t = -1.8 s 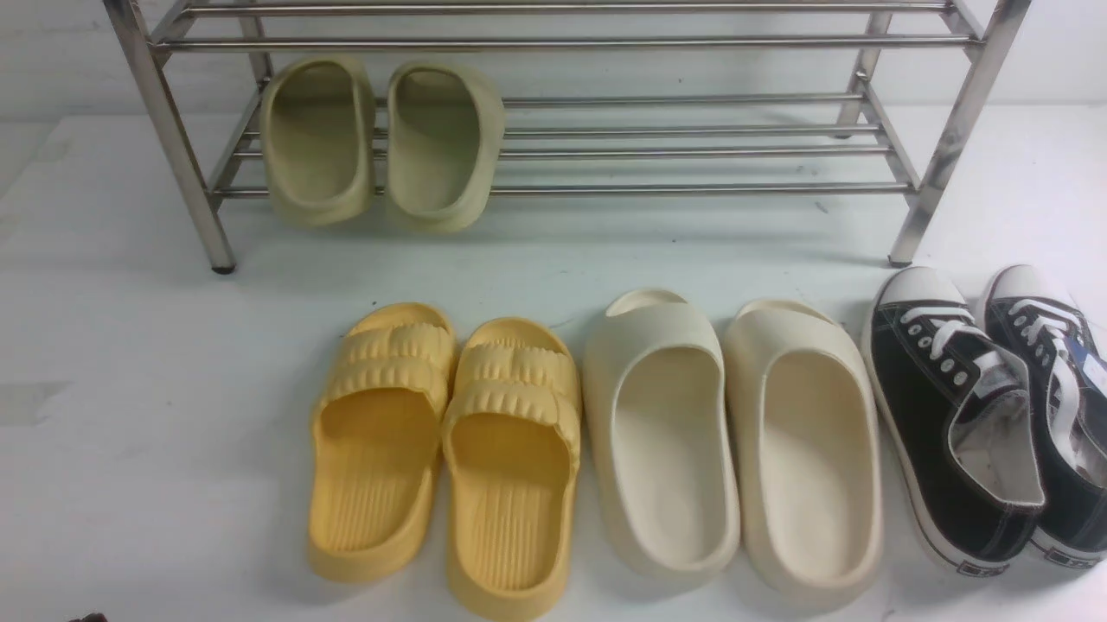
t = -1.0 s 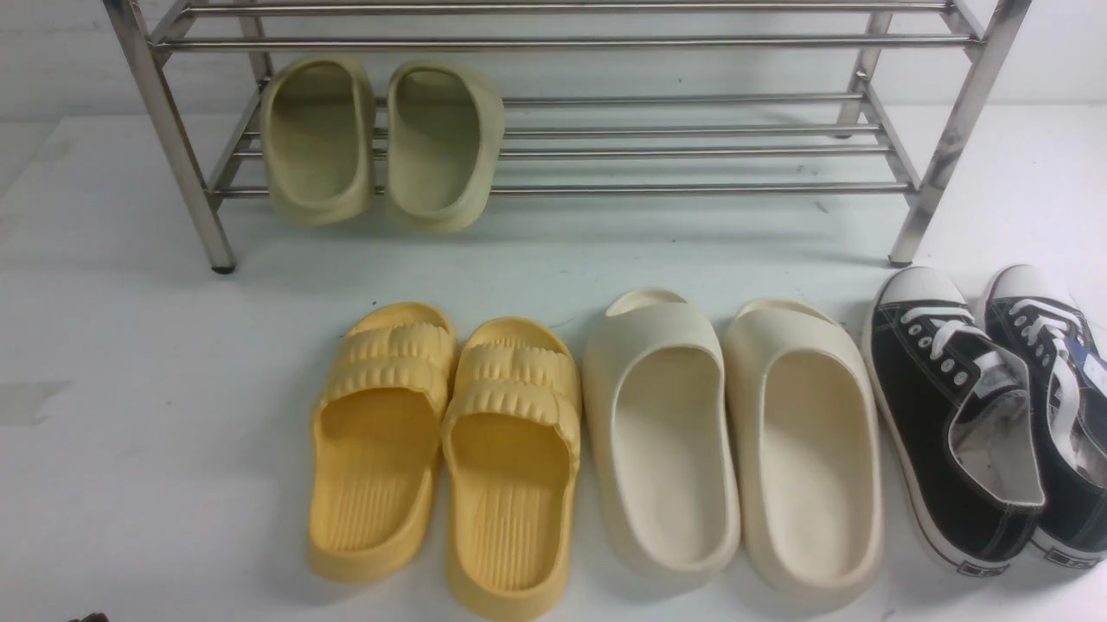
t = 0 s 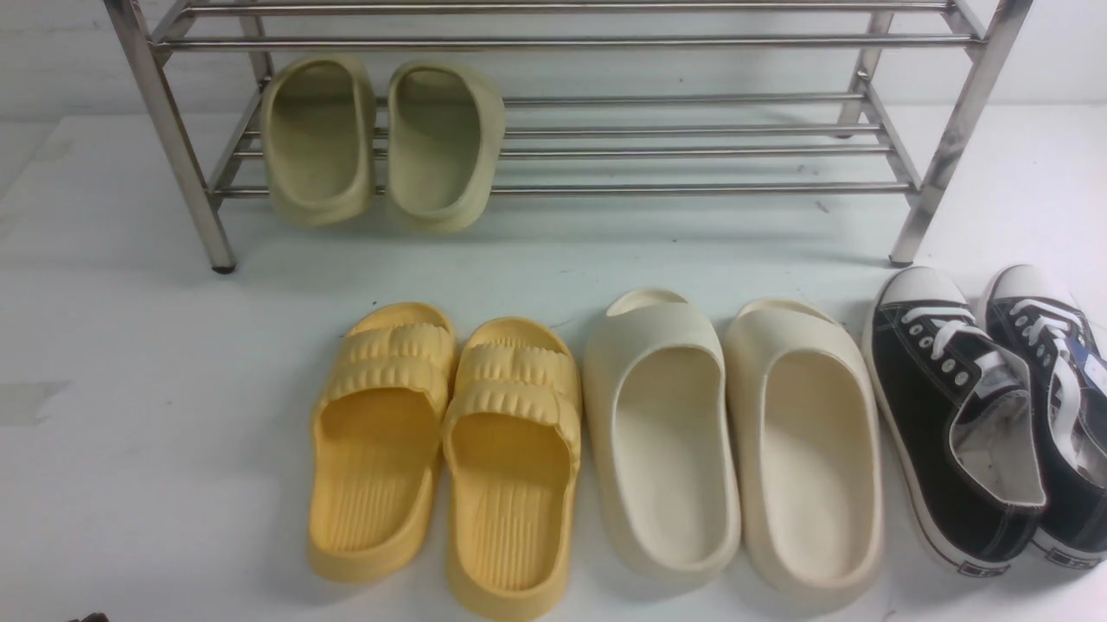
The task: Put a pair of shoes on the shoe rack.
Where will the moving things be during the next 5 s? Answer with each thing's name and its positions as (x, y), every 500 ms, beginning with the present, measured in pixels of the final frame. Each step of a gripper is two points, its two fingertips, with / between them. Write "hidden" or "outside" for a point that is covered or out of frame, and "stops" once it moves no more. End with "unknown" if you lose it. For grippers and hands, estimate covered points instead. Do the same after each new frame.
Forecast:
black canvas sneaker: (953, 420) (953, 420) (953, 420) (954, 420) (962, 423) (887, 290) (815, 209) (750, 154) (714, 142) (712, 136) (711, 134)
robot's right gripper: outside outside (1023, 443)/(1049, 440) (906, 438)/(969, 427) (913, 453)/(916, 452) (857, 349)/(861, 349) (736, 217)/(740, 216) (706, 164)/(709, 163) (674, 156)/(678, 156) (670, 137)/(677, 136) (665, 125)/(693, 118)

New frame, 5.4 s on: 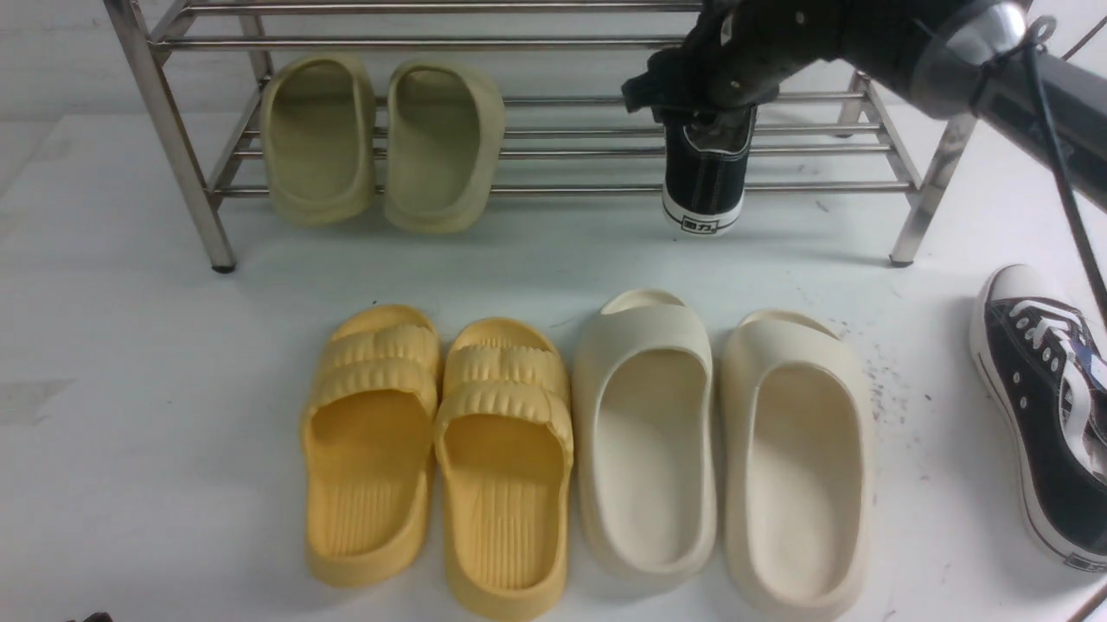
robot's right gripper: (655, 110)/(704, 98) (716, 174)/(732, 169) (700, 229)/(704, 228) (715, 259)/(719, 258) (681, 239)/(686, 239) (696, 236)/(700, 236) (722, 218)/(729, 216) (1023, 303)/(1036, 301) (1056, 452)/outside (1030, 454)/(1090, 463) (1037, 484)/(1087, 484)

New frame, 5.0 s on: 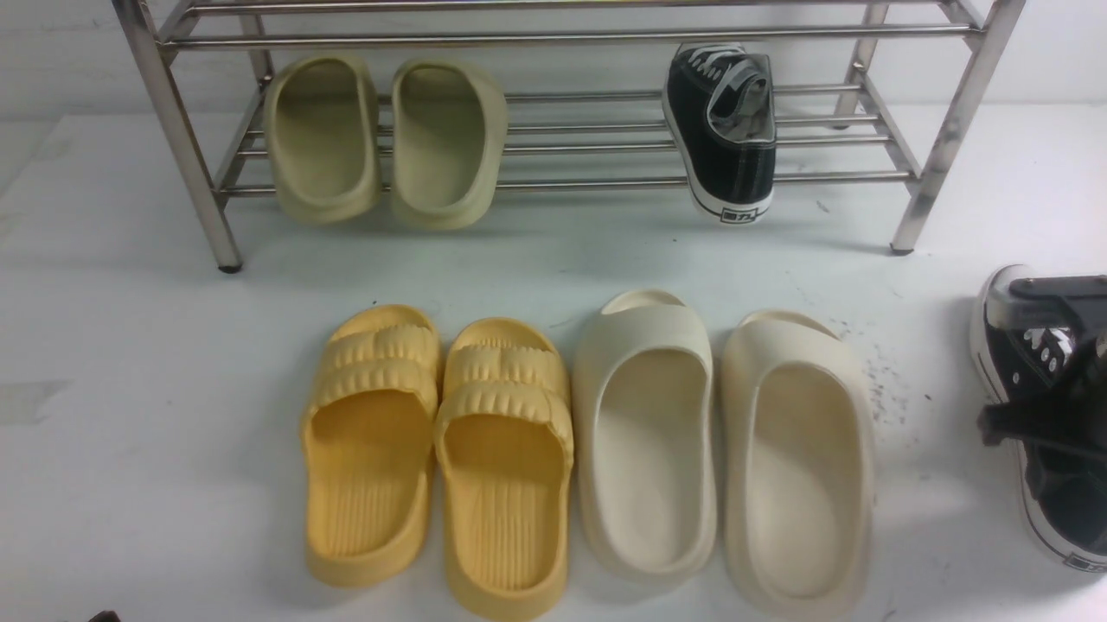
black canvas sneaker: (1055, 415) (1027, 381) (982, 328) (911, 243) (851, 168) (834, 141) (820, 127) (815, 122) (818, 117) stops
robot's right gripper: (1037, 484)/(1087, 484) (1105, 460)/outside (956, 383)/(961, 382) (860, 269)/(865, 268) (825, 228)/(829, 227) (819, 180)/(823, 179) (792, 175)/(796, 174) (786, 167)/(789, 166) (781, 163)/(785, 162) (774, 138)/(796, 133) (780, 94)/(827, 85)

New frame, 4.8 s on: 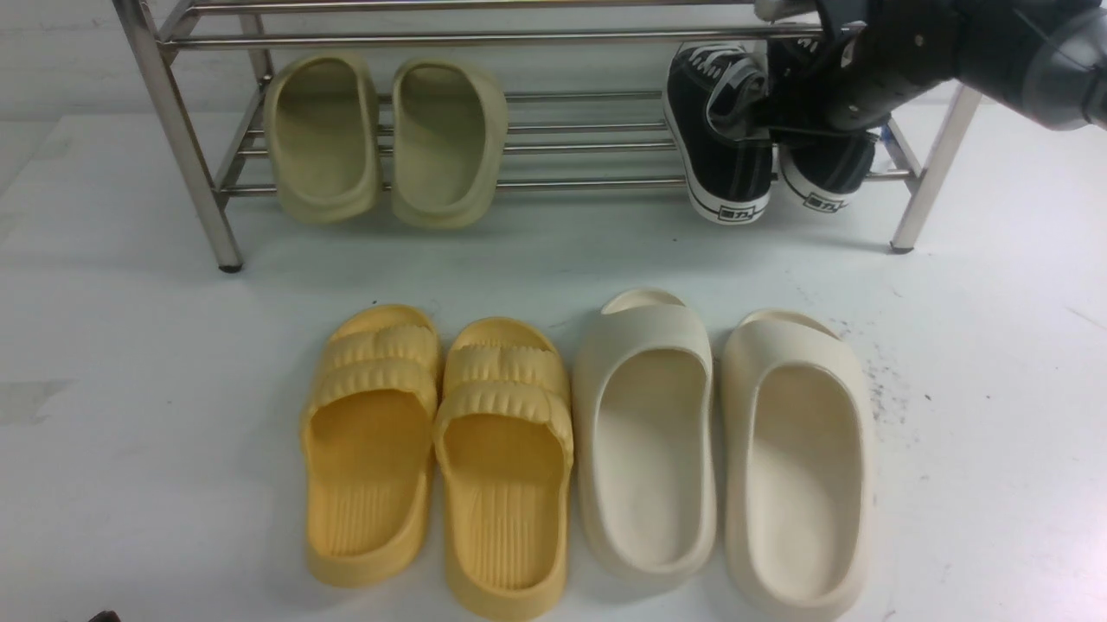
robot's right gripper: (771, 129)/(813, 119) (813, 102)/(851, 94) (906, 175)/(908, 174) (817, 246)/(820, 246) (827, 219)/(829, 219) (832, 214)/(835, 214) (813, 213)/(817, 213) (817, 204)/(821, 203) (859, 193)/(866, 192) (1061, 230)/(1071, 229) outside

